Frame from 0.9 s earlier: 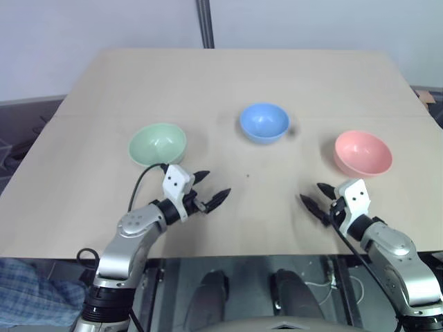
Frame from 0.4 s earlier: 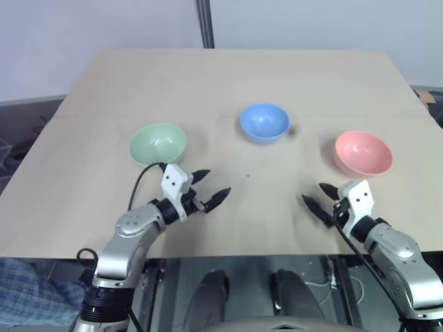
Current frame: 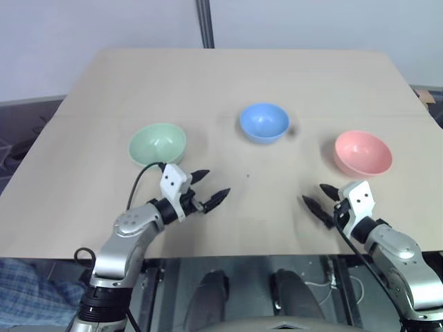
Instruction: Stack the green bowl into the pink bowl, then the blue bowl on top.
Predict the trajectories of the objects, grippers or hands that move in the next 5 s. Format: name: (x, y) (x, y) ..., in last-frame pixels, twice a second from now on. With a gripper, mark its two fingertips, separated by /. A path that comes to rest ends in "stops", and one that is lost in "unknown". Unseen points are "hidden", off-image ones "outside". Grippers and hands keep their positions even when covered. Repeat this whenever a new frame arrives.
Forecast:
pink bowl: (363, 154) (363, 154) (363, 154) (364, 154) (357, 155) (306, 164) (288, 171) (273, 176) stops
green bowl: (158, 145) (158, 145) (158, 145) (158, 145) (158, 145) (158, 145) (158, 145) (158, 145) (158, 145) (158, 145) (145, 142)
left gripper: (210, 170)/(230, 188) (215, 166)/(233, 186) (224, 154)/(235, 185) (226, 154)/(234, 188) (224, 157)/(232, 191) (219, 157)/(227, 192) (214, 156)/(223, 189) (204, 138)/(219, 166) (177, 139)/(193, 166) (152, 150)/(171, 174) (152, 155)/(165, 163)
right gripper: (319, 184)/(302, 195) (336, 174)/(317, 184) (355, 145)/(334, 159) (356, 158)/(341, 171) (339, 168)/(333, 175) (298, 181)/(291, 191) (281, 174)/(273, 199) (278, 158)/(266, 192) (321, 130)/(304, 159) (336, 121)/(317, 148) (338, 119)/(317, 146)

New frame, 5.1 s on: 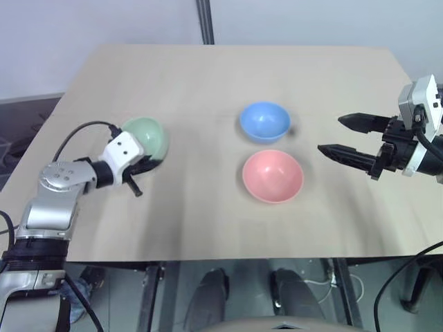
green bowl: (143, 141) (208, 107) (266, 160) (271, 168) (272, 173) (269, 172) (271, 172) (269, 168) (269, 173) stops
blue bowl: (264, 122) (264, 122) (264, 122) (264, 122) (263, 122) (260, 120) (260, 120) (260, 120) (266, 111) (265, 98) (262, 150)
left gripper: (152, 156)/(163, 160) (206, 126)/(218, 136) (252, 182)/(254, 192) (267, 156)/(261, 185) (253, 123)/(250, 160) (194, 117)/(203, 140) (179, 132)/(188, 154) (176, 129)/(187, 152) (178, 128)/(188, 150) (181, 124)/(189, 151) (202, 125)/(202, 156)
right gripper: (338, 119)/(317, 146) (338, 118)/(317, 145) (338, 116)/(316, 143) (336, 118)/(315, 144) (330, 117)/(310, 143) (299, 107)/(281, 134) (269, 118)/(253, 137) (255, 126)/(244, 139) (259, 124)/(251, 131) (258, 119)/(253, 127) (258, 169)/(255, 180)

